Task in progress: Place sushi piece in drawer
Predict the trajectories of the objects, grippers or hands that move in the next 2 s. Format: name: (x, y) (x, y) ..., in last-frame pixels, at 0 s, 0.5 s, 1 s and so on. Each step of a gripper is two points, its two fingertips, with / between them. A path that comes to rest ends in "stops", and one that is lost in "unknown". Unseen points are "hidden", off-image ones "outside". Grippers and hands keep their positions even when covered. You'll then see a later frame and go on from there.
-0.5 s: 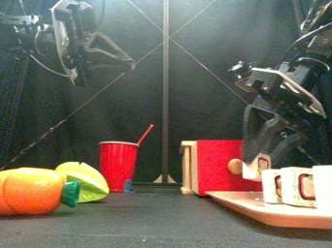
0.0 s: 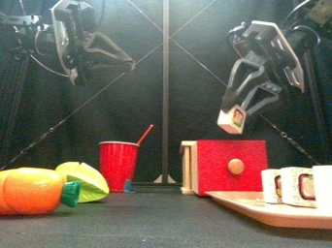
white toy sushi roll piece: (231, 120) (225, 118) (217, 131) (216, 135) hidden
robot's right gripper: (227, 106)/(242, 121) (220, 99)/(232, 112) (214, 116)/(227, 126) (211, 119)/(225, 128) (208, 117)/(225, 128)

